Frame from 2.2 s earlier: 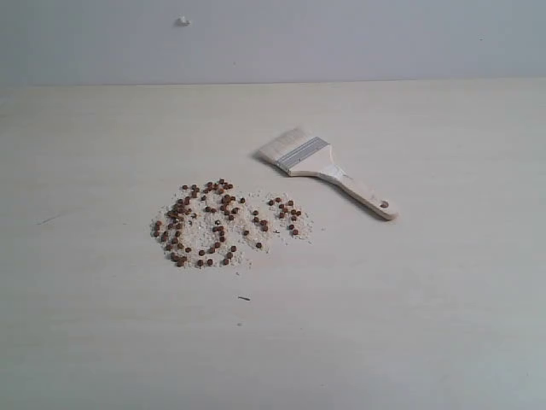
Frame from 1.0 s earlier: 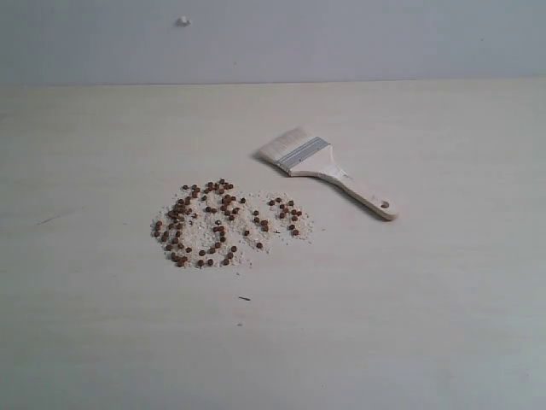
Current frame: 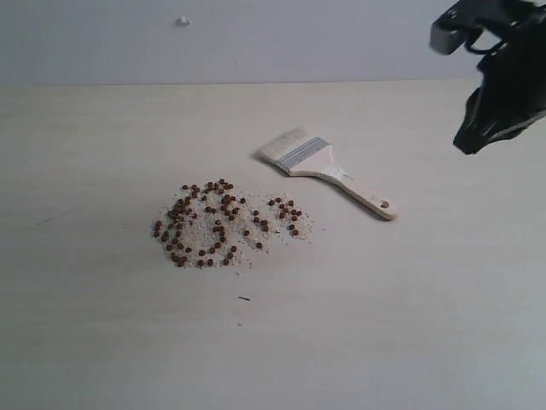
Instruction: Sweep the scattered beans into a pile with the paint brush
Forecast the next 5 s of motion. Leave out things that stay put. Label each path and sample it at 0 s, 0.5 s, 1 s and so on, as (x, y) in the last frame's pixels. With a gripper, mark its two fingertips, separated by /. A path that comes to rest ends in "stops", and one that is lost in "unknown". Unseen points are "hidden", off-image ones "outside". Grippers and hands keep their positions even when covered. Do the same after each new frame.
wooden paint brush: (322, 169) (322, 169) (322, 169) (322, 169) (322, 169) (321, 168) (321, 167) (325, 166) (335, 153) (356, 96) (362, 116)
robot's right gripper: (462, 144)/(471, 135) (372, 121)/(388, 106) (331, 152)/(347, 133) (330, 179)/(347, 160) (319, 183)/(335, 163) (320, 185)/(341, 163) (318, 187)/(339, 166) (322, 184)/(337, 169) (340, 179)/(354, 163) (352, 108)/(370, 91) (347, 125)/(372, 115)

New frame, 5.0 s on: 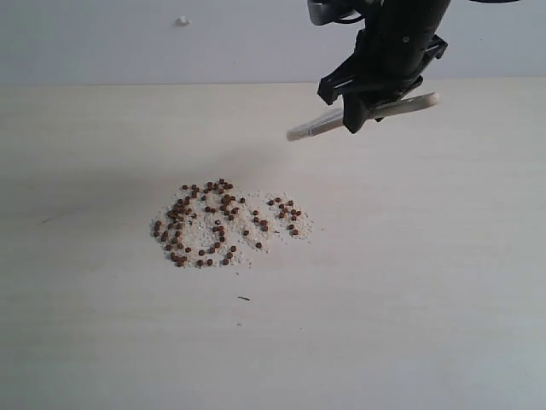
wooden paint brush: (362, 116) (361, 109) (361, 102) (359, 95) (356, 92) (346, 95) (335, 99) (330, 102) (329, 101) (329, 102) (330, 105)
robot's left gripper: outside outside outside outside outside outside outside outside (129, 101)/(129, 102) (244, 153)/(242, 162) (255, 172)/(247, 189)
robot's right gripper: (347, 125)/(372, 115) (351, 122)/(377, 112) (347, 105)/(373, 96) (346, 103)/(372, 94) (345, 101)/(371, 92) (324, 113)/(350, 108) (319, 106)/(346, 103) stops

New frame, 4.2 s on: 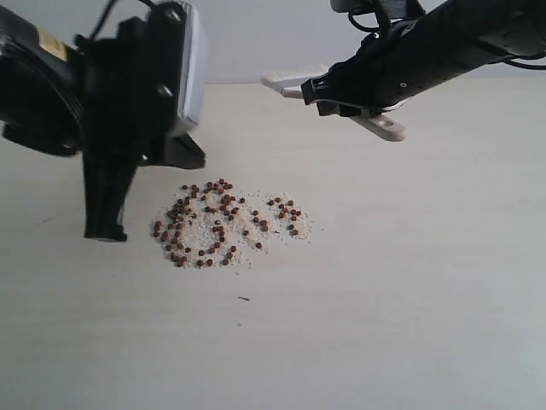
wooden paint brush: (329, 100) (330, 103) (330, 107) (331, 112) (339, 112) (342, 104) (342, 105) (343, 110) (349, 135) (348, 129) (397, 82)
robot's left gripper: (198, 161)/(198, 161) (238, 158)/(231, 177) (276, 140)/(265, 169) (266, 96)/(261, 134) (271, 100)/(266, 149) (272, 74)/(276, 126) (287, 63)/(291, 114) (294, 99)/(294, 112) (297, 118)/(297, 130) (295, 124)/(295, 137) (336, 122)/(340, 135)
robot's right gripper: (318, 106)/(345, 101) (318, 108)/(344, 103) (318, 109)/(344, 104) (322, 121)/(348, 115) (323, 131)/(348, 123) (325, 109)/(351, 101) (322, 115)/(348, 107) (323, 120)/(348, 112) (324, 114)/(360, 99) (369, 32)/(420, 5) outside

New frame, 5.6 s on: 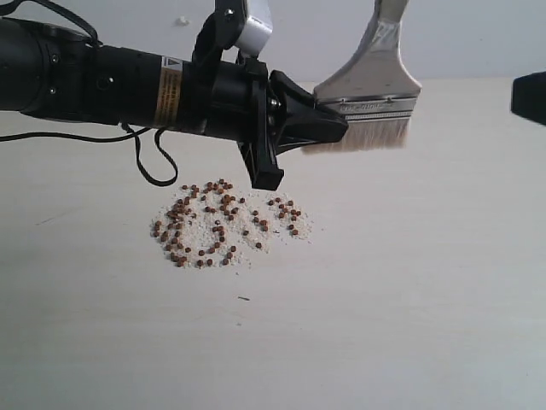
wooden paint brush: (372, 77) (353, 56) (362, 63) (375, 65) (380, 63) (381, 64) (386, 79) (391, 79) stops
robot's left gripper: (344, 122)/(348, 133) (333, 97)/(339, 105) (345, 107)/(353, 115) (357, 107)/(366, 115) (358, 107)/(366, 115) (359, 107)/(367, 115) (366, 124)/(374, 131) (370, 126)/(378, 134) stops
robot's right gripper: (512, 91)/outside (455, 74)/(515, 61) (360, 51)/(414, 31) (371, 53)/(431, 31) (352, 21)/(410, 0) (354, 34)/(392, 22) (350, 38)/(390, 27) (353, 39)/(396, 28) (361, 38)/(391, 30) (354, 39)/(397, 29) (353, 20)/(402, 8)

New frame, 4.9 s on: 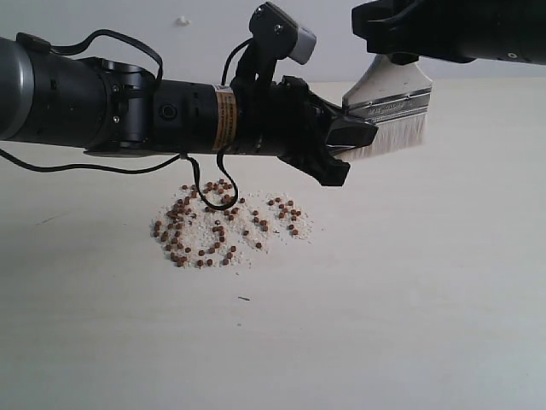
wooden paint brush: (391, 80) (391, 80) (391, 80) (404, 64) (473, 79) (398, 162) (379, 183) (388, 200) (366, 194) (347, 187) (344, 171)
robot's left gripper: (370, 127)/(378, 135) (370, 128)/(378, 135) (370, 128)/(378, 136) (366, 123)/(398, 149) (360, 182)/(365, 189) (140, 144)/(140, 144) outside outside stops
robot's right gripper: (353, 23)/(402, 11) (353, 2)/outside outside outside outside (362, 116)/(382, 87) (340, 155)/(353, 129) (366, 159)/(372, 146) (366, 130)/(371, 115) (312, 168)/(311, 149) (311, 141)/(309, 125)

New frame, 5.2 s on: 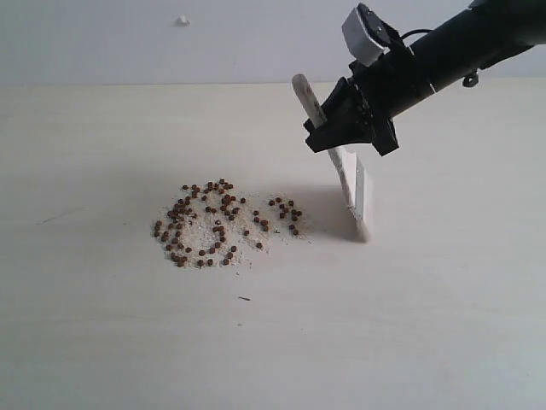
wooden paint brush: (343, 165) (304, 184) (281, 169) (262, 146) (305, 125) (279, 143) (232, 161) (235, 122) (193, 89) (159, 117) (137, 134)
brown beans mixed with white grains: (224, 223) (224, 223) (220, 223) (215, 224) (214, 224) stops
robot's right gripper: (309, 146)/(307, 131) (268, 173)/(265, 157) (219, 163)/(217, 145) (213, 130)/(212, 113) (266, 111)/(266, 96) (242, 129)/(242, 115) (193, 147)/(192, 132) (191, 108)/(192, 92) (160, 51)/(164, 36) (117, 87)/(122, 70) (96, 104)/(101, 87)

